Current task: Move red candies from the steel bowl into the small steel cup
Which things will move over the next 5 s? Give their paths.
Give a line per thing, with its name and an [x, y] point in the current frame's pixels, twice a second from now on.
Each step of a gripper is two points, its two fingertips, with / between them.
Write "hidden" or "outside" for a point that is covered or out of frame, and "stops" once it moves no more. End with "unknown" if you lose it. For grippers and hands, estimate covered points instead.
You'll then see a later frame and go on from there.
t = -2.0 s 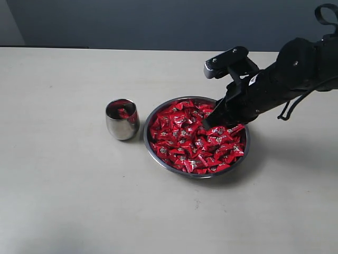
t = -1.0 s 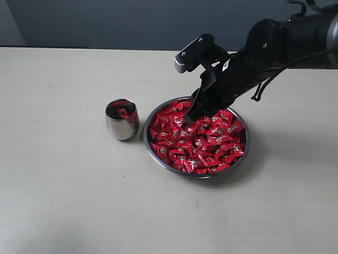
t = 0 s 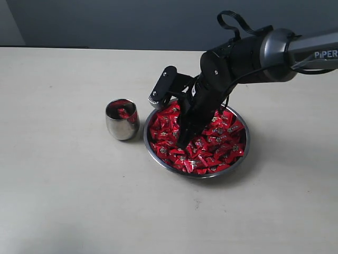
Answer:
red wrapped candy: [189, 147] [189, 147] [189, 149] [189, 149] [189, 134] [180, 103] [152, 75] [137, 92] [121, 110] [121, 115] [121, 115]
robot's right gripper: [182, 135]/[188, 123] [183, 143]/[188, 131] [182, 142]/[187, 133] [184, 137]/[184, 137] [184, 123]/[184, 123] [182, 99]/[182, 99] [136, 59]/[136, 59] [113, 104]/[113, 104] [115, 107]/[115, 107] [110, 110]/[122, 101] [138, 56]/[152, 49]

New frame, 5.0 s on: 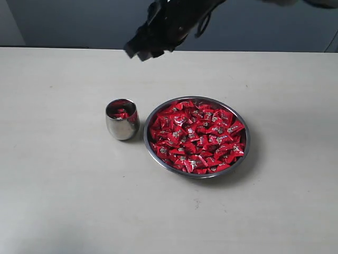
red wrapped candy: [204, 124] [204, 124] [204, 124] [204, 124] hidden hidden [201, 127] [203, 110] [204, 85] [148, 53] [117, 92]
robot's right gripper: [138, 56]/[152, 49] [203, 71]/[218, 66] [203, 113]/[216, 105] [199, 116]/[211, 107] [199, 130]/[210, 121] [199, 130]/[210, 121] [203, 125]/[204, 124] [204, 112]/[204, 112] [200, 83]/[201, 83] [143, 51]/[144, 50] [112, 91]/[112, 91]

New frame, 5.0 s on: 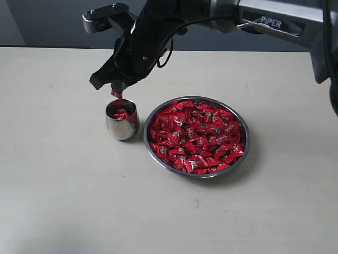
red wrapped candy: [117, 92] [119, 107] [119, 113] stops
red wrapped candy: [209, 148] [209, 148] [209, 148] [209, 148] [209, 148] [209, 148] [209, 148] hidden hidden [211, 155] [206, 130]
robot's right gripper: [112, 91]/[112, 91] [115, 106]/[115, 106] [108, 109]/[122, 102] [194, 16]/[210, 9] [217, 81]/[230, 79] [214, 117]/[226, 114] [200, 146]/[208, 136] [204, 147]/[211, 136] [203, 156]/[210, 146] [210, 146]/[211, 145] [207, 128]/[208, 128]

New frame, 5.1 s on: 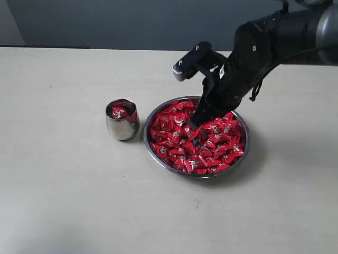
red wrapped candy: [205, 124] [175, 88] [128, 95] [123, 103] [124, 107] [126, 112] stops
robot's right gripper: [205, 116]/[205, 116] [169, 83]/[169, 83] [124, 93]/[124, 93] [123, 99]/[123, 99] [124, 104]/[124, 104] [117, 108]/[129, 100] [117, 81]/[130, 72] [176, 70]/[189, 65] [191, 113]/[204, 108] [189, 122]/[202, 118] [192, 133]/[204, 129]

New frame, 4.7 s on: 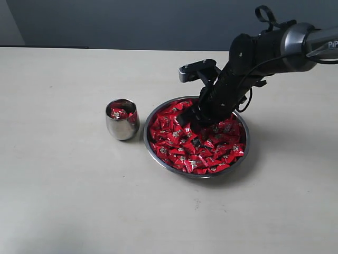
red wrapped candy: [202, 137] [202, 137] hidden hidden hidden hidden [195, 113] [178, 88] [139, 78] [120, 95] [123, 103]
robot's right gripper: [190, 131]/[202, 127] [197, 131]/[199, 131] [199, 133]/[199, 133] [195, 144]/[209, 137] [198, 145]/[206, 141] [195, 139]/[202, 135] [192, 123]/[199, 120] [182, 90]/[189, 86] [125, 74]/[134, 71] [111, 100]/[119, 96] [119, 104]/[126, 100]

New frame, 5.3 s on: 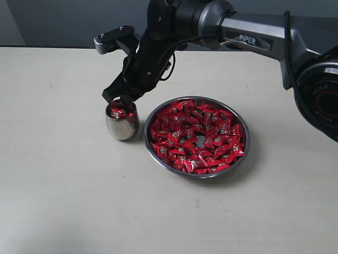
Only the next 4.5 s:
robot's right gripper: [120, 105]/[127, 101] [117, 106]/[124, 102] [116, 106]/[123, 102] [113, 107]/[126, 100] [126, 64]/[138, 58] [168, 70]/[170, 70] [225, 97]/[227, 96] [220, 116]/[230, 116] [222, 124]/[237, 125] [216, 129]/[230, 131]

